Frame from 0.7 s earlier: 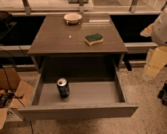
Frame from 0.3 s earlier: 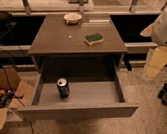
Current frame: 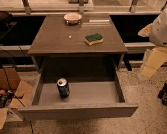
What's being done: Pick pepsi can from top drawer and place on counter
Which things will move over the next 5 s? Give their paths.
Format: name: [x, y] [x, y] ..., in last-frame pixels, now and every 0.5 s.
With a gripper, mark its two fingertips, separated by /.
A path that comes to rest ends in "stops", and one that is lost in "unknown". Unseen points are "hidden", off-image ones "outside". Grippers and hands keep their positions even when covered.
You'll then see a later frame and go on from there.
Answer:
white robot gripper with yellow fingers: [142, 78]/[139, 33] [127, 79]/[131, 36] [108, 77]/[118, 40] [104, 78]/[114, 41] [96, 80]/[105, 45] [86, 83]/[94, 51] [79, 88]/[87, 58] [74, 94]/[81, 65] [68, 99]/[75, 72] [64, 100]/[72, 74] [59, 99]/[67, 76]

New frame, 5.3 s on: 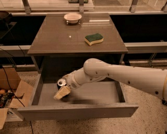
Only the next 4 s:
dark blue pepsi can: [63, 88] [65, 85] [67, 83] [75, 65] [79, 44] [75, 32] [70, 30] [68, 35] [68, 37]
white robot gripper with yellow fingers: [55, 98]/[63, 77] [58, 91]/[64, 76] [61, 83]/[66, 75] [70, 65]/[74, 55] [73, 44]/[77, 33] [69, 30]/[72, 21] [65, 27]/[69, 19] [62, 32]/[67, 25] [62, 35]/[67, 27]

